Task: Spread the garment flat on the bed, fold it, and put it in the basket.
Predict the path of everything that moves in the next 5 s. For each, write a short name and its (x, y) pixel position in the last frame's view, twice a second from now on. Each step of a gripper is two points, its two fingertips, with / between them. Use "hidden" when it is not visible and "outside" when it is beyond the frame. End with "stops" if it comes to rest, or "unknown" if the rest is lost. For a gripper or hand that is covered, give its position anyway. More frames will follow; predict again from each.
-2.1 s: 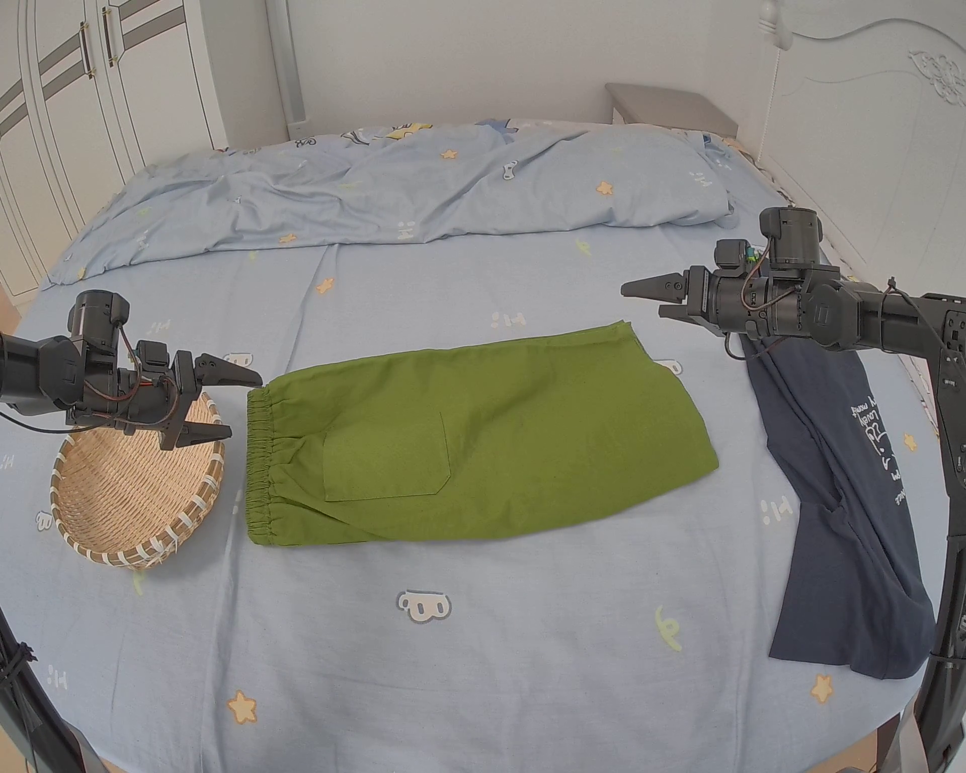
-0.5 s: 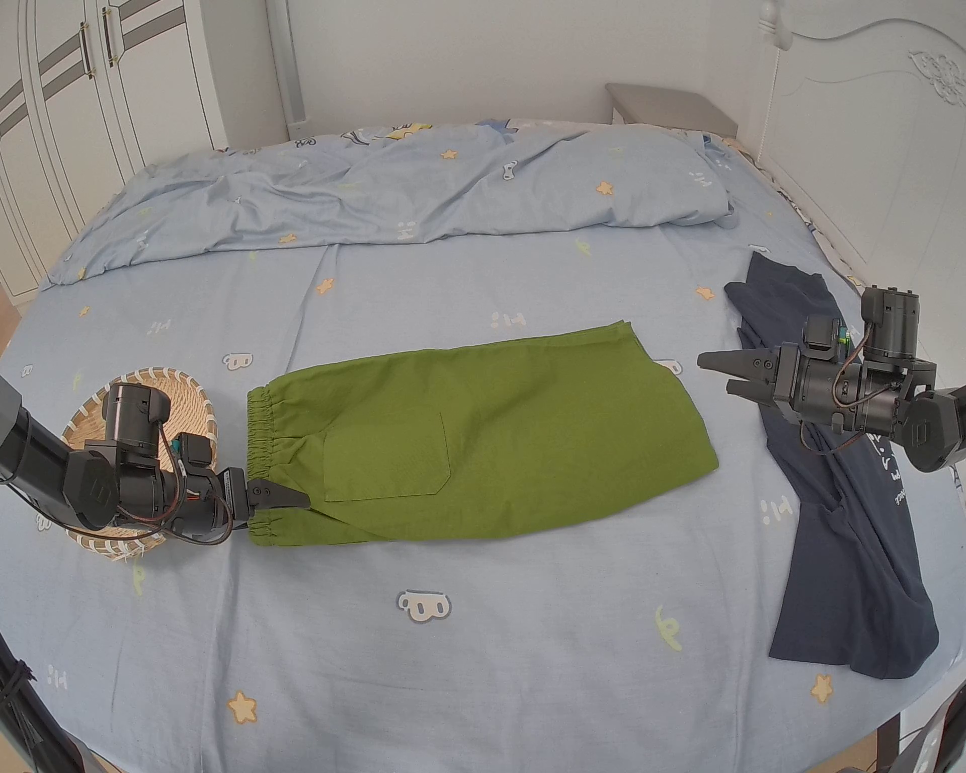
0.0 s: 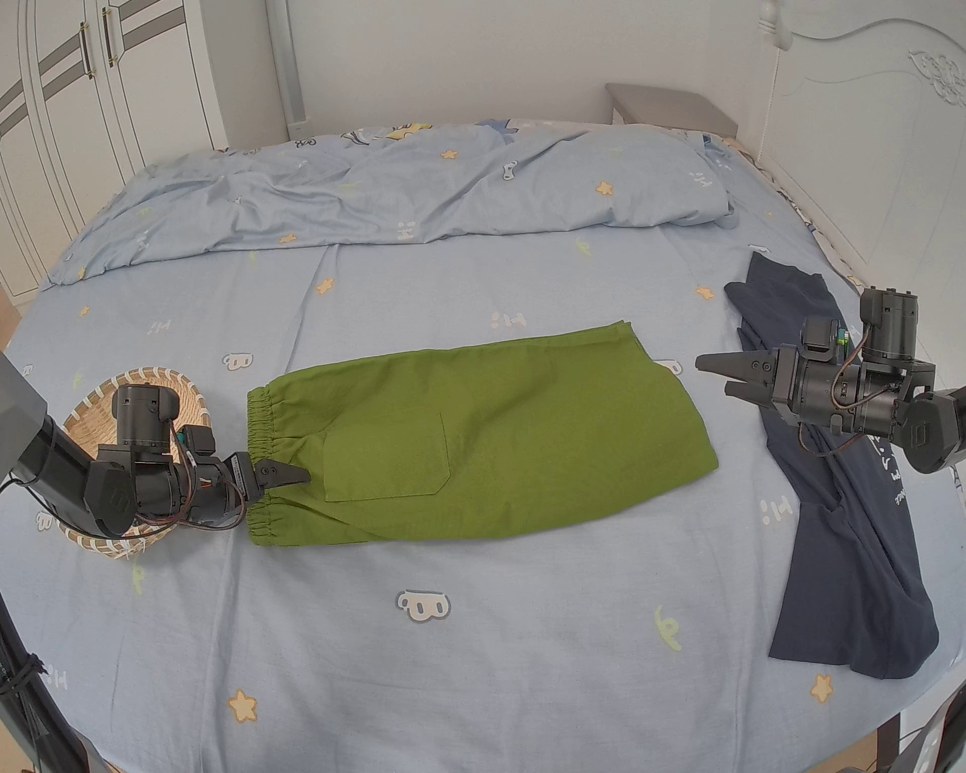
green shorts: (480, 438) (481, 438) (481, 438) (479, 434) (477, 430) (477, 430) (480, 431) (487, 440) (482, 508) (473, 591) (461, 621)
robot's left gripper: (256, 498)/(301, 473) (273, 484)/(310, 447) (294, 477)/(299, 473) (288, 455)/(292, 449) (283, 446)/(287, 440) (283, 446)/(287, 440) (283, 446)/(287, 440) (274, 460)/(278, 453) (241, 522)/(246, 516) (233, 603)/(239, 598) (235, 607)/(240, 602)
robot's right gripper: (694, 364)/(722, 388) (691, 367)/(719, 390) (693, 365)/(721, 388) (686, 360)/(718, 376) (653, 383)/(685, 391) (635, 396)/(659, 401) (656, 381)/(658, 382) (687, 363)/(689, 365) (717, 493)/(719, 495) (721, 599)/(723, 599) (691, 623)/(703, 619)

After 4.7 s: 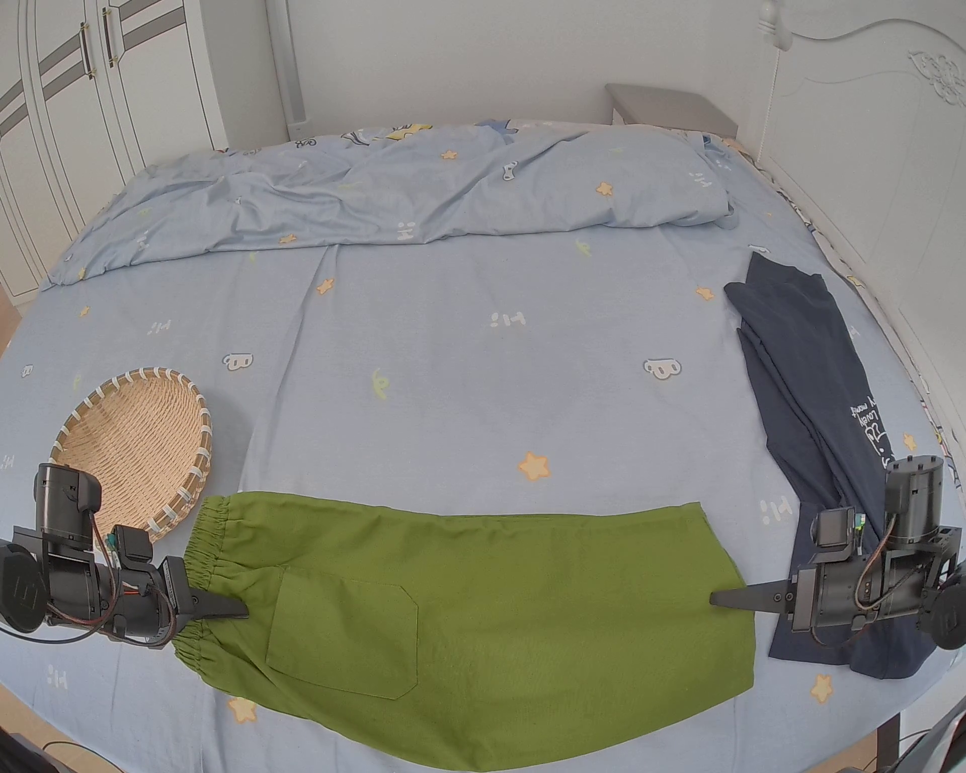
green shorts: (469, 624) (455, 619) (437, 615) (388, 604) (385, 592) (423, 601) (468, 614) (496, 624) stops
robot's left gripper: (234, 607)/(240, 603) (234, 606)/(239, 601) (205, 579)/(210, 574) (150, 540)/(155, 535) (186, 504)/(194, 502) (298, 503)/(310, 504) (433, 559)/(449, 564) (483, 562)/(591, 583) (496, 553)/(608, 543) (331, 566)/(392, 541) (324, 611)/(376, 593)
robot's right gripper: (708, 597)/(710, 596) (687, 628)/(715, 622) (731, 553)/(757, 560) (777, 462)/(795, 473) (790, 456)/(805, 466) (791, 458)/(805, 467) (788, 462)/(804, 472) (781, 469)/(798, 478) (781, 468)/(798, 477) (719, 555)/(736, 536) (549, 695)/(597, 649)

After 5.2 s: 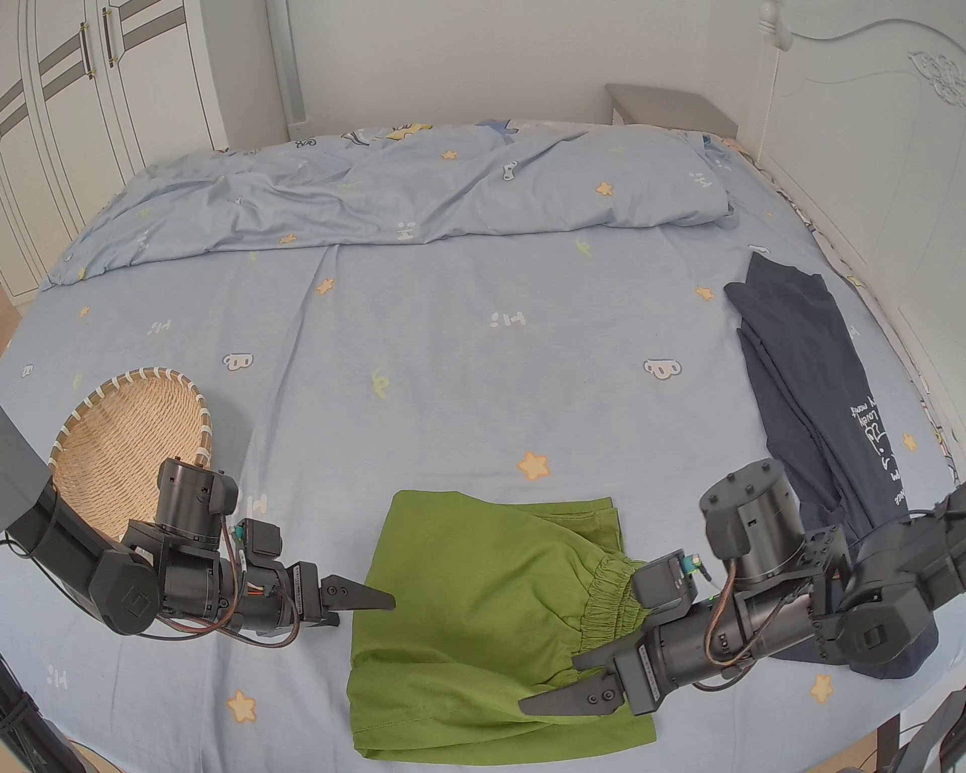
green shorts: (498, 630) (506, 633) (522, 637) (525, 637) (527, 637) (529, 634) (512, 616) (457, 550) (413, 518) (412, 518) (401, 497)
robot's left gripper: (334, 613)/(386, 596) (343, 613)/(395, 597) (372, 618)/(425, 608) (405, 617)/(457, 604) (421, 640)/(472, 633) (456, 637)/(460, 637) (453, 627)/(457, 626) (410, 512)/(414, 510) (366, 462)/(371, 459) (374, 458)/(379, 455) (384, 435)/(389, 433)
robot's right gripper: (518, 703)/(569, 660) (529, 740)/(581, 703) (566, 740)/(611, 703) (586, 725)/(630, 689) (589, 726)/(633, 690) (590, 723)/(633, 687) (609, 620)/(649, 591) (681, 463)/(714, 460) (699, 436)/(731, 437) stops

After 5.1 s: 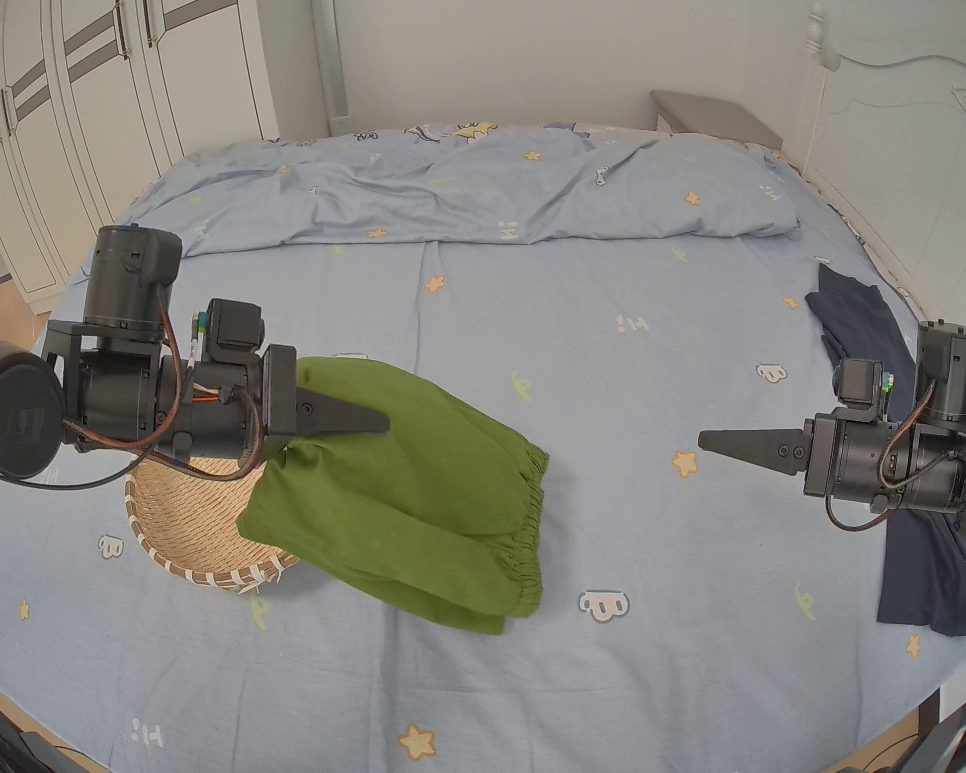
green shorts: (398, 492) (306, 370) (293, 374) (273, 384) (254, 394) (238, 405) (237, 423) (239, 435) stops
robot's left gripper: (376, 415)/(381, 412) (251, 290)/(254, 286) (240, 283)/(242, 279) (209, 216)/(212, 213) (172, 249)/(174, 246) (165, 398)/(167, 394) (183, 464)/(186, 459) (213, 498)/(217, 494) (184, 507)/(226, 460) (129, 462)/(177, 417) (62, 486)/(111, 454)
robot's right gripper: (697, 439)/(728, 440) (700, 437)/(731, 438) (706, 429)/(736, 431) (708, 428)/(738, 430) (705, 434)/(735, 434) (698, 446)/(728, 444) (689, 461)/(719, 455) (686, 464)/(717, 458) (686, 463)/(718, 457) (720, 480)/(748, 463) (836, 616)/(858, 559)

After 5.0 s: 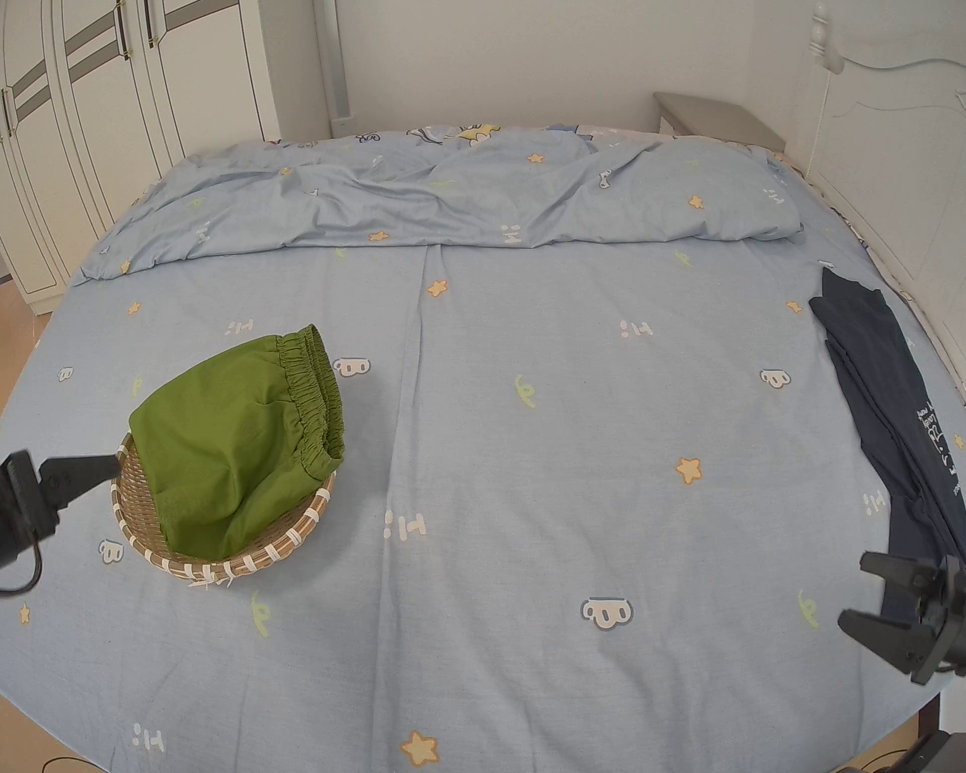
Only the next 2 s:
robot's left gripper: (62, 486)/(111, 454) (54, 634)/(94, 645) (47, 641)/(103, 671) (35, 644)/(95, 670) (50, 648)/(122, 695)
robot's right gripper: (836, 616)/(858, 559) (864, 733)/(890, 658) (883, 684)/(922, 630) (910, 643)/(961, 605) (909, 648)/(961, 609)

